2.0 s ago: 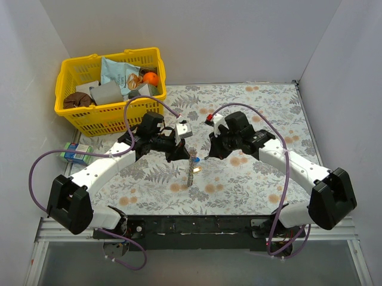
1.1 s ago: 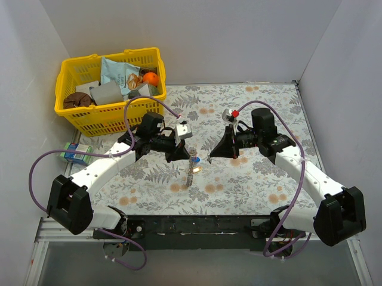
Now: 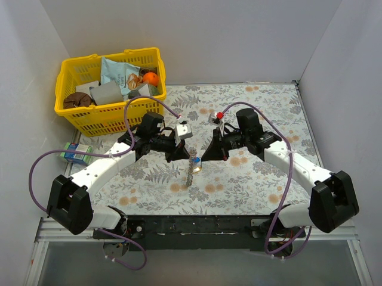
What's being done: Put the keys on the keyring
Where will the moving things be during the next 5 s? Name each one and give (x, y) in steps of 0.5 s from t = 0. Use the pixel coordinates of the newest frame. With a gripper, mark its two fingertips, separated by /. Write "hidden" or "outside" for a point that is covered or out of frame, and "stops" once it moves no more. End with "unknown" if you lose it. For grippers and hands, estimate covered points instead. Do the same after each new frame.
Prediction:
robot's right gripper: (201, 158)/(201, 158) (194, 159)/(194, 159) (193, 156)/(193, 156) (193, 156)/(193, 156) (192, 156)/(192, 156) (192, 157)/(192, 157) (193, 157)/(193, 157) (194, 159)/(194, 157) (196, 161)/(197, 150) stops

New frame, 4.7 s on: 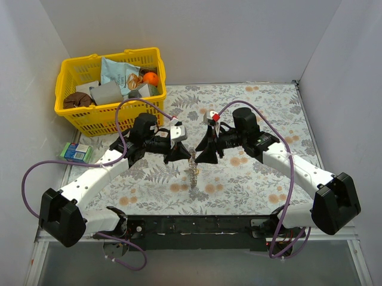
large metal keyring disc: (193, 169) (193, 171) (192, 173) (191, 173) (192, 174) (195, 175) (197, 179) (196, 180) (196, 180) (196, 180) (192, 180)
black-headed key: (193, 164) (195, 165) (195, 166) (195, 166) (200, 170) (208, 176) (211, 183) (210, 183) stops
robot's left gripper: (191, 156)/(191, 157) (192, 157)/(192, 158) (192, 158)/(192, 159) (192, 158)/(192, 159) (191, 153)/(191, 161) (195, 157)/(195, 167) (204, 164)/(203, 171) (207, 171)/(206, 177) (209, 175)/(209, 176) (209, 175)/(209, 176) (205, 179)/(205, 180)
robot's right gripper: (194, 160)/(195, 150) (194, 160)/(194, 151) (194, 159)/(193, 155) (193, 157)/(193, 157) (195, 159)/(195, 159) (203, 168)/(203, 168) (210, 178)/(210, 178) (209, 177)/(209, 177) (208, 176)/(208, 176) (209, 173)/(210, 171) (211, 170)/(215, 162)

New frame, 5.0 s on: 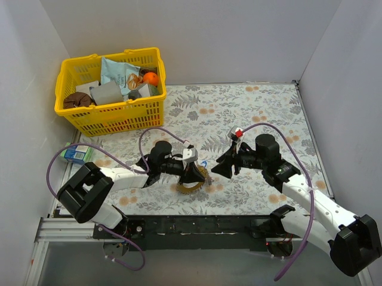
large metal keyring disc: (192, 180) (194, 183) (202, 186) (200, 187) (198, 188) (195, 186) (197, 186) (198, 188) stops
black-headed key: (209, 181) (207, 184) (205, 184) (207, 184) (208, 186) (208, 188) (211, 187) (214, 191) stops
key with blue tag: (204, 164) (205, 168) hidden hidden (205, 172) (206, 172) (208, 173) stops
key with yellow tag: hidden (199, 171) (196, 184) (196, 184) (197, 184) hidden hidden hidden hidden hidden hidden
robot's left gripper: (205, 180)/(205, 181) (204, 178)/(204, 179) (205, 177)/(205, 178) (205, 177)/(205, 178) (205, 178)/(205, 179) (206, 173)/(206, 180) (207, 174)/(206, 182) (208, 177)/(207, 184) (211, 182)/(210, 187) (212, 183)/(212, 186) (213, 184)/(212, 185)
robot's right gripper: (211, 169)/(215, 161) (209, 175)/(210, 168) (207, 179)/(208, 173) (206, 179)/(206, 176) (204, 178)/(204, 178) (205, 180)/(205, 180) (208, 181)/(208, 181) (211, 185)/(211, 185) stops

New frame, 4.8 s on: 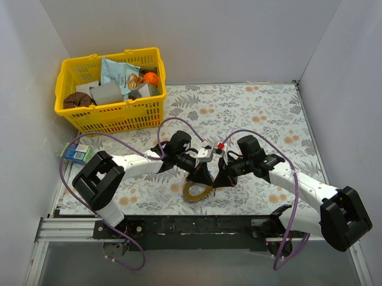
robot's right gripper: (212, 185)/(212, 185) (211, 186)/(212, 183) (209, 181)/(212, 173) (210, 181)/(212, 175) (211, 183)/(212, 179) (213, 184)/(213, 183) (213, 184)/(213, 184) (214, 187)/(214, 187) stops

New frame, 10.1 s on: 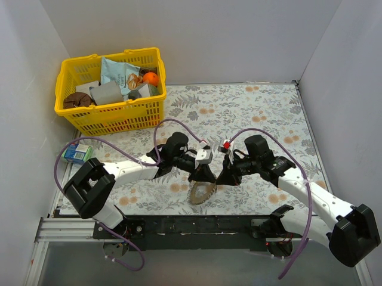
black-headed key: (215, 188) (211, 188) (210, 188) (208, 189) (207, 188) (208, 187) (210, 186) (210, 183) (209, 182) (210, 181) (212, 181)
key with blue tag: hidden (208, 178) (206, 180) (204, 186) (203, 187) hidden hidden (202, 182) (201, 181) (211, 181) (214, 182)
robot's left gripper: (216, 181)/(215, 182) (208, 187)/(208, 188) (207, 183)/(207, 184) (208, 181)/(208, 182) (207, 181)/(207, 182) (207, 179)/(207, 180) (209, 177)/(209, 178) (209, 174)/(209, 176) stops
robot's right gripper: (215, 182)/(215, 181) (213, 180)/(217, 169) (212, 181)/(215, 172) (211, 183)/(212, 173) (210, 181)/(211, 172) (210, 180)/(210, 176) (210, 179)/(210, 176) (211, 175)/(211, 172) (213, 171)/(214, 164) (213, 177)/(212, 172) (212, 175)/(212, 175)

